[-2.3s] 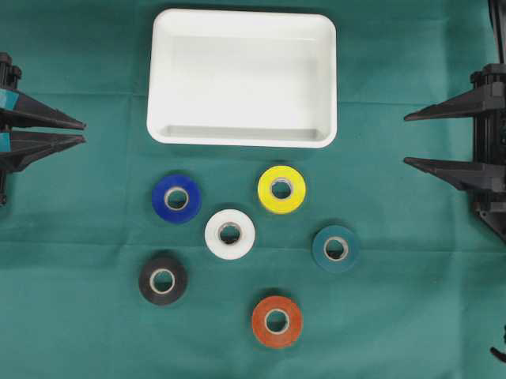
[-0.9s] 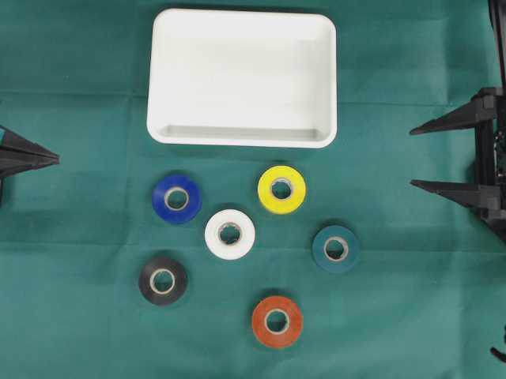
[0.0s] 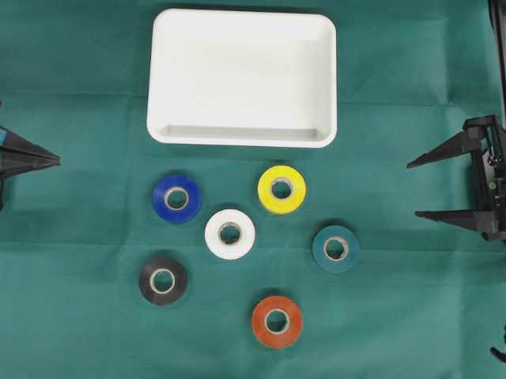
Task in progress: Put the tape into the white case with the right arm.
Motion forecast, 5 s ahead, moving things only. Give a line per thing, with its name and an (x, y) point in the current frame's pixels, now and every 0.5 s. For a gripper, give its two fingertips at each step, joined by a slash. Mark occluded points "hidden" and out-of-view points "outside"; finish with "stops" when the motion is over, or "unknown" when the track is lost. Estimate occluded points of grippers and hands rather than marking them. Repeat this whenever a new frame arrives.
robot's right gripper: (423, 214)/(415, 170) (416, 217)/(408, 173) (377, 232)/(368, 188) (315, 244)/(306, 201) (259, 256)/(251, 214) (241, 268)/(232, 227) (243, 269)/(235, 229) (242, 270)/(234, 231) (240, 269)/(235, 231) (237, 253)/(236, 246) (235, 252)/(234, 246)

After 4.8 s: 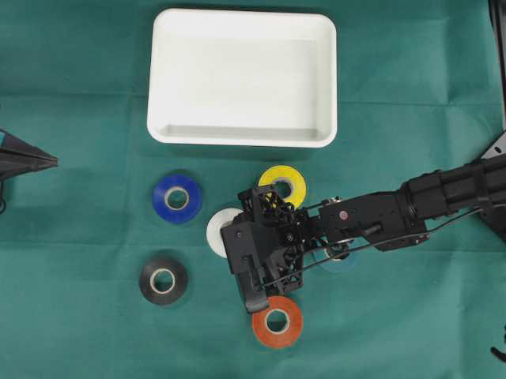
white tape roll: (232, 233) (226, 230) (218, 200) (219, 131) (233, 66) (238, 51) (237, 55) stops
robot's right gripper: (237, 253)/(236, 246) (235, 251)/(234, 244) (223, 228)/(222, 221) (220, 153)/(221, 146) (234, 82)/(236, 76) (237, 71)/(238, 65) (241, 84)/(250, 49) (280, 99)/(289, 63) (342, 121)/(350, 84) (374, 133)/(383, 97) (383, 148)/(390, 110)

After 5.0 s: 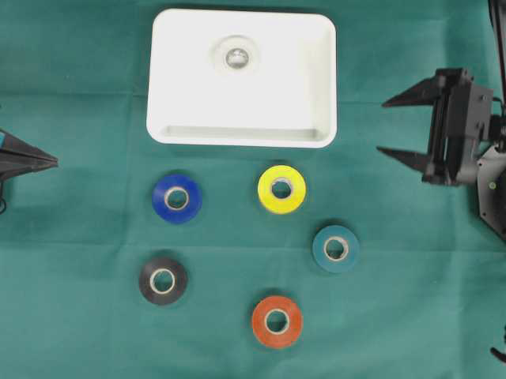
blue tape roll: (176, 198) (176, 198) (176, 198) (176, 198) (176, 198) (176, 198) (176, 198) (176, 198) (176, 198) (173, 202) (166, 203)
robot's right gripper: (383, 148)/(390, 110) (387, 195)/(385, 156) (381, 197)/(379, 159) (335, 207)/(331, 169) (260, 211)/(257, 173) (202, 224)/(199, 186) (175, 226)/(173, 188) (181, 230)/(179, 194) (179, 228)/(178, 200) (177, 224)/(177, 218) (171, 221)/(171, 216)

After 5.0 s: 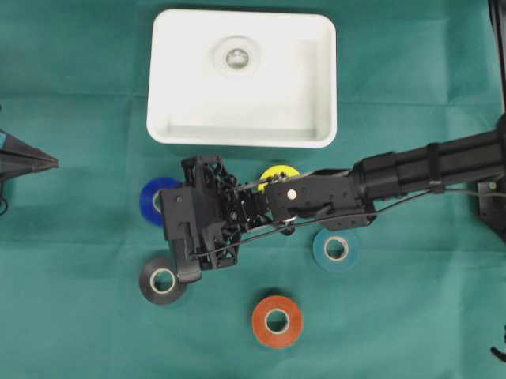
blue tape roll: (166, 203) (167, 184) (178, 101) (190, 56) (194, 60) (196, 70) stops
robot's right gripper: (171, 222)/(171, 216) (171, 212)/(171, 207) (179, 121)/(181, 116) (190, 66)/(192, 61) (189, 66)/(191, 61) (185, 85)/(201, 45) (216, 94)/(232, 55) (279, 114)/(293, 74) (327, 133)/(340, 93) (361, 143)/(373, 102) (384, 148)/(396, 107)

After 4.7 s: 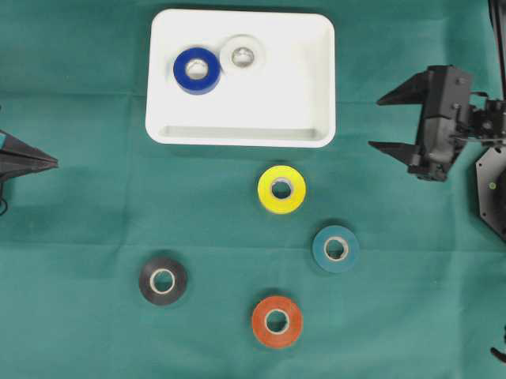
robot's right gripper: (374, 146)/(386, 105) (384, 154)/(395, 113) (388, 198)/(390, 155) (375, 204)/(375, 161) (321, 217)/(320, 174) (290, 223)/(289, 181) (290, 226)/(289, 184) (286, 227)/(286, 186) (285, 216)/(285, 197) (284, 209)/(284, 204) (285, 200)/(285, 194)

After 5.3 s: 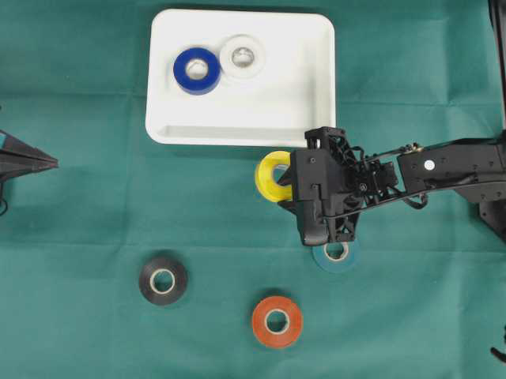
yellow tape roll: (280, 176) (283, 131) (298, 75) (304, 51) (294, 65) (291, 69) stops
robot's right gripper: (285, 198)/(286, 192) (283, 155)/(284, 150) (294, 92)/(297, 87) (299, 66)/(302, 62) (296, 82)/(315, 51) (332, 99)/(350, 68) (379, 124)/(395, 91) (388, 143)/(399, 107) (392, 198)/(392, 159) (395, 214)/(392, 174) (370, 234)/(364, 193)

